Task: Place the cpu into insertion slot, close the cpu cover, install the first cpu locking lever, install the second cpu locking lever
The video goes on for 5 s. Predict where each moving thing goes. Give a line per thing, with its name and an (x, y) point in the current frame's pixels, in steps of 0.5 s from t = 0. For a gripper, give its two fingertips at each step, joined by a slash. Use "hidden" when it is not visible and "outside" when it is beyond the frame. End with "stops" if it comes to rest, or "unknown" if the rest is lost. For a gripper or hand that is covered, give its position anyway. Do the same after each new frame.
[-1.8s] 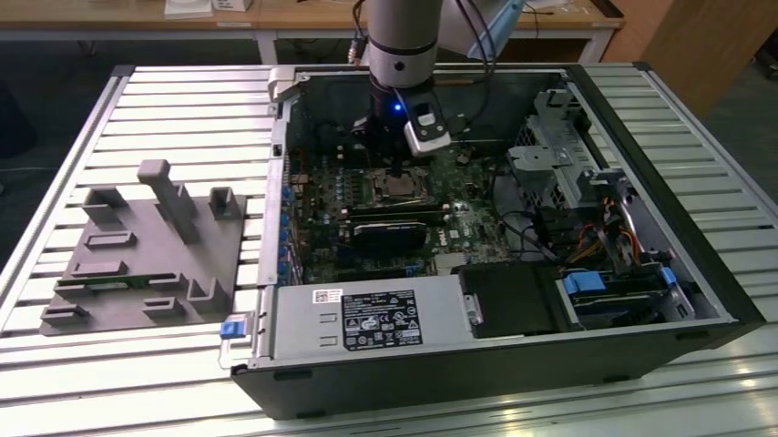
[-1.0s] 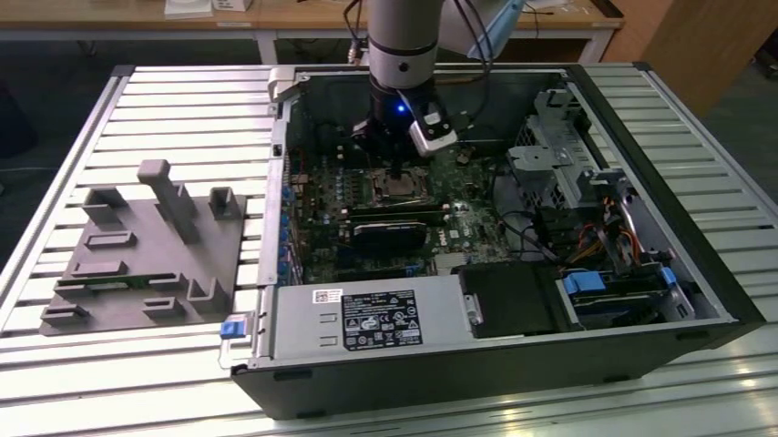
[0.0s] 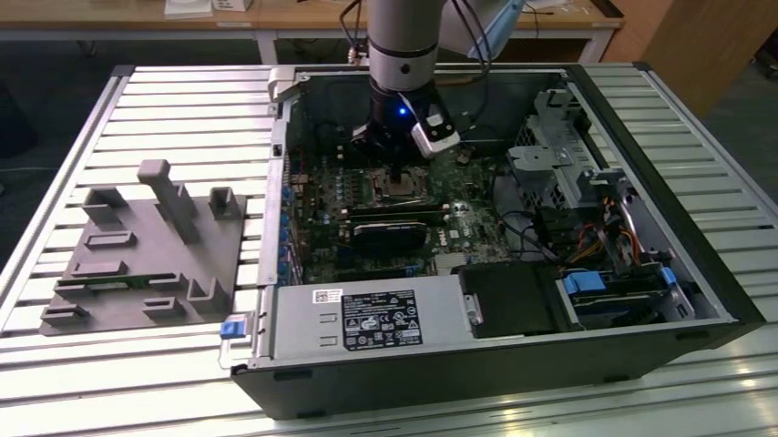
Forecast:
gripper: (397, 188)/(396, 188) (396, 189)/(396, 189) (391, 189)/(391, 189) (386, 191)/(386, 191) stops

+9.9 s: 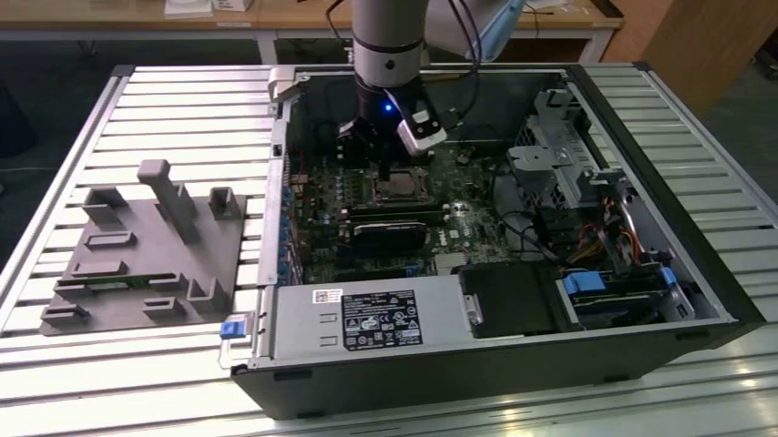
gripper: (386, 186)/(385, 186) (386, 183)/(386, 183) (391, 183)/(390, 183) (401, 182)/(401, 182) (404, 181)/(403, 181) (404, 176)/(404, 176) (404, 173)/(404, 173) (404, 172)/(404, 172) (404, 172)/(404, 172) (403, 172)/(403, 172) (398, 173)/(397, 173)

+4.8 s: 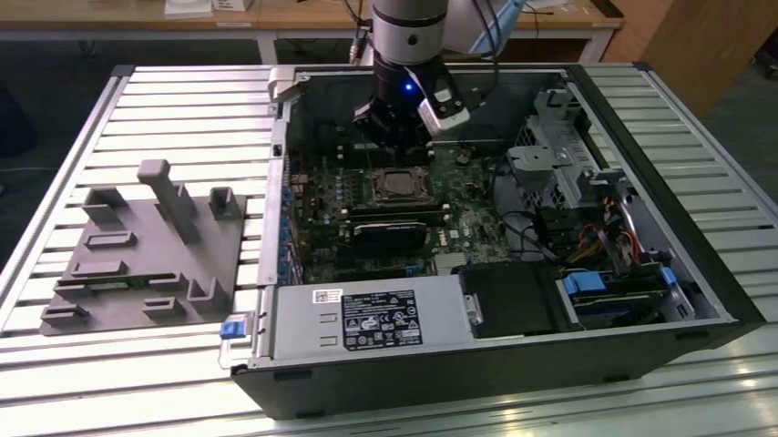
gripper: (400, 172)/(400, 172) (394, 173)/(393, 173) (387, 173)/(386, 173) (379, 174)/(378, 174) (371, 175)/(370, 175) (364, 174)/(364, 174) (359, 170)/(358, 170) (355, 163)/(355, 163) (353, 155)/(353, 155) (353, 155)/(353, 155) (363, 154)/(362, 154)

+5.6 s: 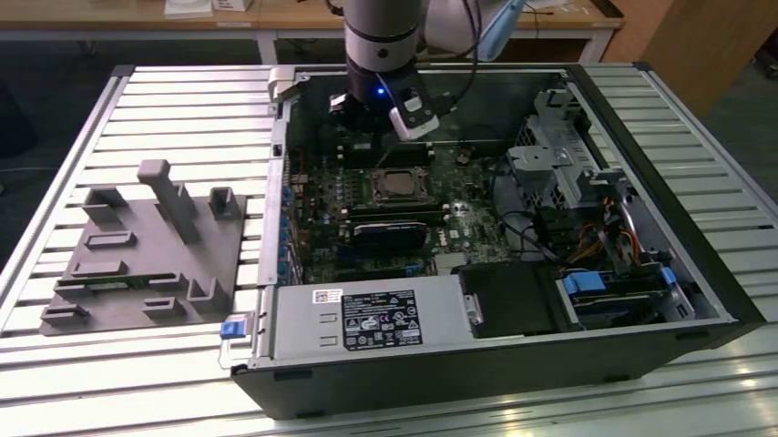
gripper: (377, 153)/(377, 153) (390, 153)/(390, 153) (399, 152)/(399, 152) (399, 152)/(399, 152) (400, 156)/(400, 156) (401, 159)/(401, 159) (403, 161)/(403, 161) stops

